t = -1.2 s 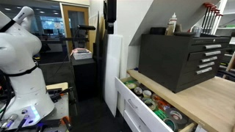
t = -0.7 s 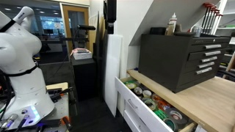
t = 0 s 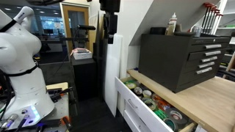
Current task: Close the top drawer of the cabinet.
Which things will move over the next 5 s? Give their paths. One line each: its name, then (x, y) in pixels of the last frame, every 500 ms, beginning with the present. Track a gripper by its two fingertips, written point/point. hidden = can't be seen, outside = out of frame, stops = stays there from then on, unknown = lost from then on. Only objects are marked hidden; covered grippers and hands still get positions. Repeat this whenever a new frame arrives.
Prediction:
gripper: (111, 43)/(107, 39) (117, 58)/(111, 53) (117, 68)/(111, 63) (117, 68)/(111, 63) (117, 80)/(111, 75) (119, 89)/(113, 83) (123, 93)/(117, 87) (124, 93)/(118, 87) (121, 100)/(116, 94) (124, 107)/(119, 100) (128, 108)/(123, 101)

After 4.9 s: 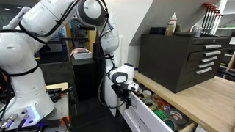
white drawer with metal handle: (150, 107) (150, 107) (150, 107) (150, 107) (150, 107) (152, 106) (155, 105) (158, 105) (162, 104) (164, 103) (164, 103)
gripper: (127, 108)/(122, 101) (131, 106)/(126, 100) (131, 103)/(126, 96) (133, 104)/(127, 97) (135, 104)/(129, 98) (136, 103)/(130, 97) (139, 102)/(132, 97) (145, 100)/(138, 95) (150, 98)/(143, 93) (151, 98)/(144, 93) (144, 98)/(137, 92)

